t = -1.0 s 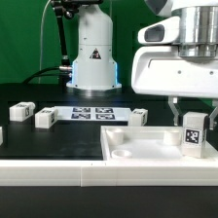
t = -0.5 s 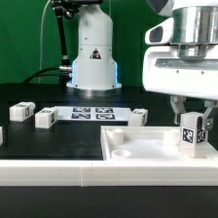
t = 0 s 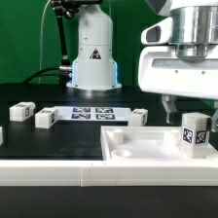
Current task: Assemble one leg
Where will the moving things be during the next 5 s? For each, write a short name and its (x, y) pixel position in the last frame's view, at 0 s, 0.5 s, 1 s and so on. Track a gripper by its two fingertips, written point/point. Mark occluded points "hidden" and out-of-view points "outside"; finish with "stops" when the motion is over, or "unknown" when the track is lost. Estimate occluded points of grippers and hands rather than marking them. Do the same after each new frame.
gripper: (177, 124)/(211, 130) (176, 125)/outside (181, 126)/outside (183, 127)/(216, 127) (192, 127)/(209, 127) (188, 126)/(208, 128) (186, 126)/(204, 128) (187, 123)/(198, 126) (183, 122)/(202, 128) (172, 122)/(210, 128) (171, 122)/(215, 127)

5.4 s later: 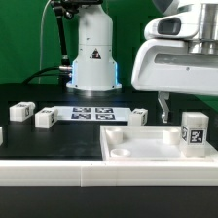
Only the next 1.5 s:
white table leg with tags: (194, 134) (192, 134) (191, 134) (175, 134)
white square tabletop: (154, 145) (152, 143) (152, 143) (141, 141)
gripper: (174, 123)/(216, 126) (185, 124)/(204, 125) (184, 123)/(204, 126) (167, 122)/(186, 126)

